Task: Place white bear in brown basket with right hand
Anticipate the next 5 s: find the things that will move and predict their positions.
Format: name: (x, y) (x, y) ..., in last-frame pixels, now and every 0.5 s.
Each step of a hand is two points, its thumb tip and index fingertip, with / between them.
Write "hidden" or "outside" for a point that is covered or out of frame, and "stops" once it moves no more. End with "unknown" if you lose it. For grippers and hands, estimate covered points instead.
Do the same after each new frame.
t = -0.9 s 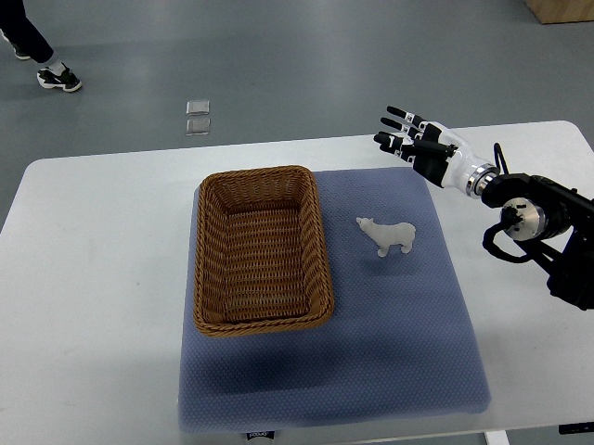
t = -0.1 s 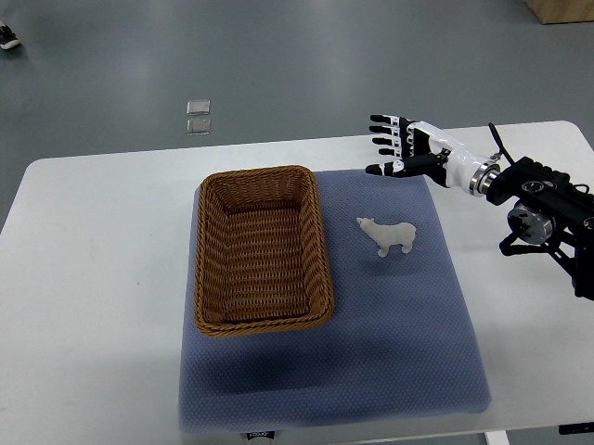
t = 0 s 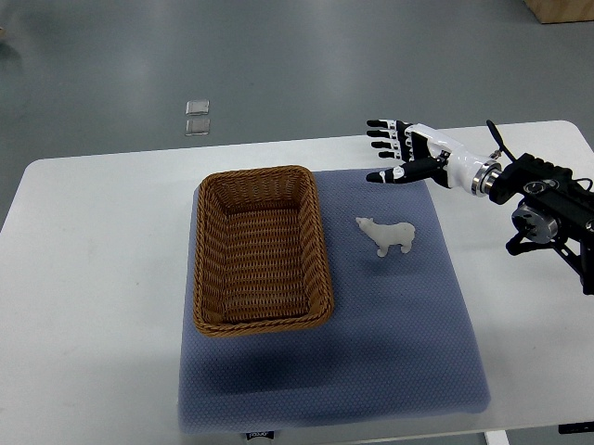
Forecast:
white toy bear: (387, 236) (387, 236) (387, 236) (387, 236) (387, 237) (378, 230) (342, 181) (252, 205) (257, 284) (272, 293) (273, 293)
right robot hand: (367, 178)/(368, 122) (391, 225)/(364, 163) (389, 258)/(351, 199) (395, 253)/(362, 205) (393, 249)/(368, 217) (385, 238)/(367, 214) (350, 192)/(332, 166) (264, 216)/(239, 190) (285, 239)/(234, 172) (307, 184)/(295, 110) (352, 169)/(359, 122)

